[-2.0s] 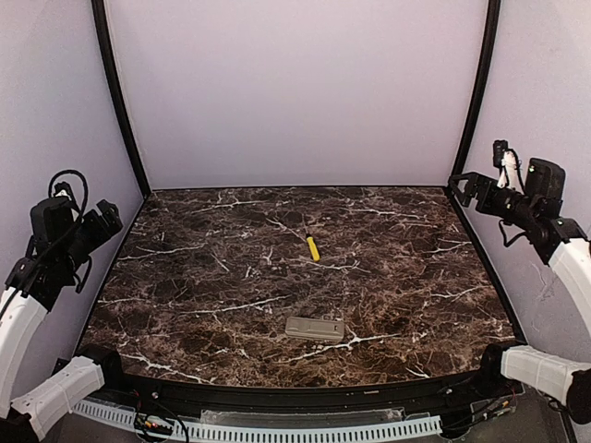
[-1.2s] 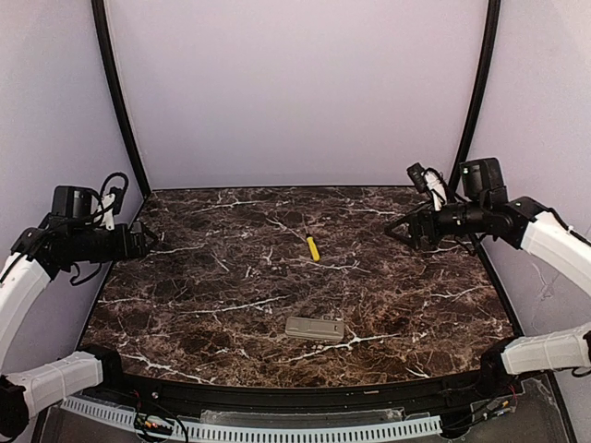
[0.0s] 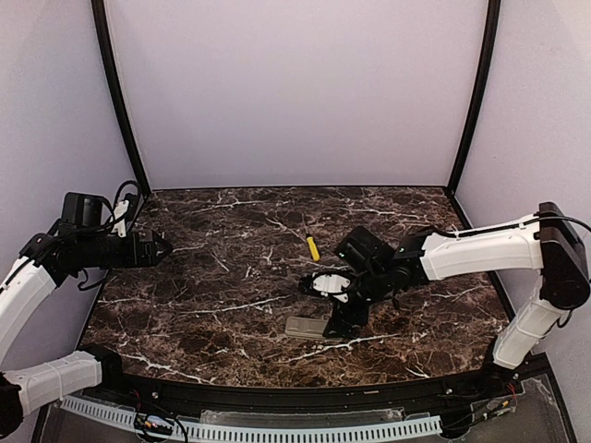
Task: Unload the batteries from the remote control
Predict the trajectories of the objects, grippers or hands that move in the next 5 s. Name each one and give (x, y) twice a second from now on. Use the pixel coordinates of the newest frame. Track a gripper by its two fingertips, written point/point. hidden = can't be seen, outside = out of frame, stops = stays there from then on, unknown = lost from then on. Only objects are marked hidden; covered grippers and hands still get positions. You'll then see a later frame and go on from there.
grey remote control: (315, 329) (315, 329) (315, 329) (314, 328) (314, 321) (304, 294) (292, 274) (286, 277) (278, 279) (271, 276) (266, 276)
grey battery cover: (326, 329) (326, 329) (326, 329) (325, 329) (325, 322) (315, 297) (304, 277) (298, 280) (290, 282) (284, 279) (279, 280)
robot's left gripper: (144, 252)/(172, 249) (146, 252)/(174, 249) (146, 253)/(174, 250) (146, 253)/(175, 250) (148, 254)/(176, 251) (152, 246)/(177, 243) (178, 252)/(190, 243) (216, 265)/(225, 256) (248, 271)/(255, 263) (255, 274)/(262, 267) (256, 272)/(262, 267)
robot's right gripper: (325, 336)/(331, 300) (327, 344)/(332, 314) (329, 343)/(332, 321) (329, 341)/(331, 324) (330, 337)/(332, 320) (320, 310)/(323, 290) (310, 289)/(314, 267) (306, 293)/(309, 270) (297, 294)/(300, 270) (287, 287)/(291, 263) (284, 288)/(288, 265)

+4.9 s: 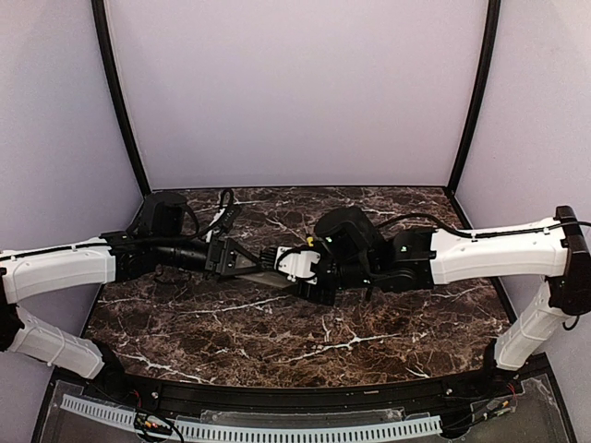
grey remote control: (267, 276) (264, 276) (261, 264) (244, 246) (200, 225) (201, 229) (221, 236) (233, 240) (244, 244) (254, 247) (260, 246)
grey battery cover: (280, 280) (277, 280) (275, 267) (257, 248) (213, 223) (213, 227) (234, 235) (246, 239) (258, 243) (268, 246) (274, 244)
robot's left gripper: (256, 272)/(263, 267) (258, 271)/(260, 269) (253, 267)/(257, 265) (239, 248)/(244, 247) (192, 226)/(200, 226) (195, 232)/(202, 231) (215, 236)/(220, 235) (221, 234)/(226, 231) (233, 241)/(238, 238) (247, 249)/(252, 246) (253, 246)/(258, 243)
robot's right gripper: (284, 288)/(288, 265) (284, 290)/(288, 266) (280, 287)/(294, 250) (293, 266)/(325, 230) (299, 246)/(336, 225) (300, 224)/(338, 210) (293, 204)/(330, 201) (257, 212)/(292, 212) (257, 218)/(291, 222) (275, 224)/(308, 231) (268, 233)/(298, 242)

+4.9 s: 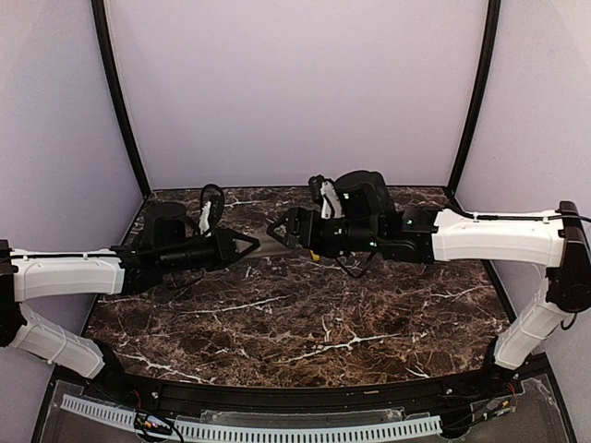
grey remote control: (260, 246) (261, 246) (262, 246) (263, 246) (263, 245) (262, 245) (262, 243) (261, 239) (262, 237) stops
grey battery cover: (273, 245) (275, 244) (276, 244) (277, 244) (276, 243) (276, 243) (276, 240) (275, 236) (276, 234) stops
robot's right gripper: (270, 229)/(300, 239) (266, 233)/(292, 241) (267, 230)/(290, 237) (268, 229)/(291, 236) (271, 230)/(295, 236) (272, 230)/(295, 236) (270, 232)/(293, 237) (270, 225)/(290, 231) (273, 223)/(290, 230) (277, 221)/(290, 229) (282, 222)/(291, 230)

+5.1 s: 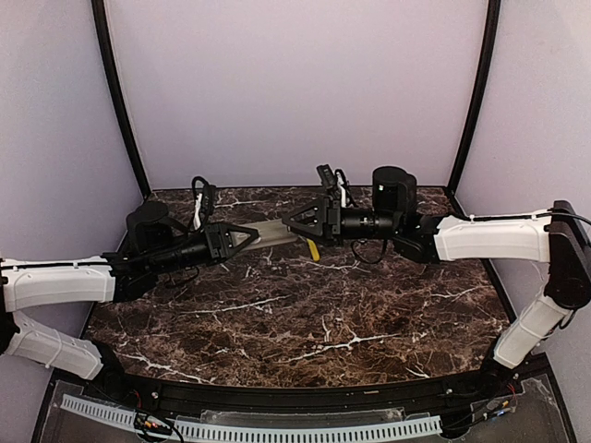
grey remote control: (264, 234) (265, 230) (265, 226) (265, 224) (265, 224) (264, 223) (263, 222) (262, 223) (261, 222) (260, 218) (258, 213)
grey battery cover: (278, 232) (279, 226) (279, 222) (279, 221) (278, 220) (278, 219) (277, 219) (276, 220) (275, 219) (274, 215) (272, 209)
robot's left gripper: (254, 236)/(257, 234) (256, 232)/(258, 230) (255, 228)/(256, 227) (254, 227)/(255, 225) (254, 227)/(256, 225) (253, 226)/(255, 224) (253, 225)/(255, 223) (252, 228)/(255, 226) (256, 225)/(259, 224) (253, 217)/(256, 216) (251, 216)/(255, 214)
robot's right gripper: (283, 221)/(291, 229) (285, 218)/(287, 227) (293, 224)/(295, 229) (295, 203)/(304, 206) (282, 209)/(294, 211) (275, 212)/(290, 213) (271, 213)/(289, 213) (267, 219)/(286, 217) (262, 222)/(274, 220) (275, 213)/(291, 211) (275, 206)/(293, 203)

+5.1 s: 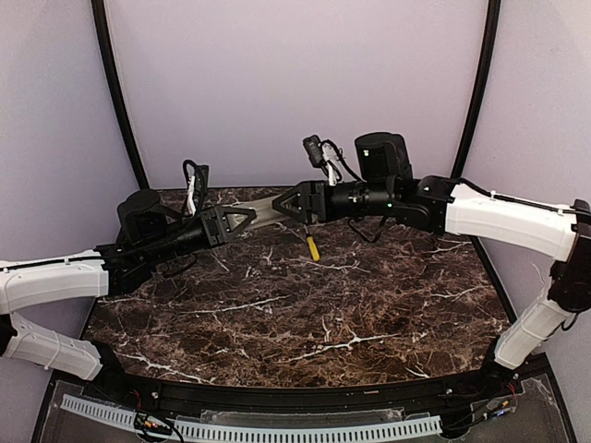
grey remote control: (258, 212) (257, 212) (256, 213) (251, 213) (250, 208) (248, 204) (246, 203) (245, 204) (244, 206) (244, 210) (243, 217)
grey battery cover: (272, 209) (271, 209) (270, 209) (265, 209) (264, 203) (262, 199) (261, 198) (260, 199) (259, 204) (258, 207) (257, 215)
robot's left gripper: (251, 215)/(254, 214) (250, 215)/(253, 214) (250, 216)/(253, 214) (245, 216)/(249, 214) (243, 212)/(246, 210) (240, 208)/(243, 207) (237, 205)/(240, 204) (237, 207)/(240, 207) (237, 211)/(241, 212) (236, 211)/(241, 212) (236, 221)/(241, 222)
robot's right gripper: (273, 205)/(292, 202) (269, 205)/(288, 203) (266, 208)/(286, 205) (259, 208)/(278, 205) (262, 202)/(275, 201) (267, 198)/(274, 197) (272, 195)/(273, 195) (272, 197)/(272, 198) (274, 203)/(273, 204) (273, 204)/(273, 206) (271, 214)/(273, 217)

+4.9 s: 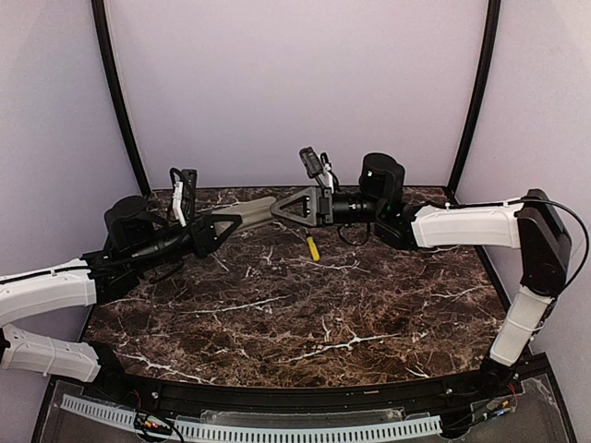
grey remote control: (243, 215) (242, 220) (238, 219) (237, 219) (237, 220) (237, 221) (238, 221) (239, 223) (237, 221) (236, 219) (232, 227)
grey battery cover: (258, 213) (256, 219) (253, 217) (251, 218) (252, 219) (252, 219) (253, 219) (253, 222) (250, 227) (272, 287) (309, 302)
robot's right gripper: (272, 211)/(273, 213) (269, 223)/(272, 227) (266, 234)/(271, 238) (265, 224)/(273, 227) (262, 212)/(270, 214) (259, 214)/(267, 215) (259, 214)/(268, 216) (259, 216)/(269, 219) (254, 219)/(263, 221) (260, 221)/(271, 221) (279, 222)/(297, 221)

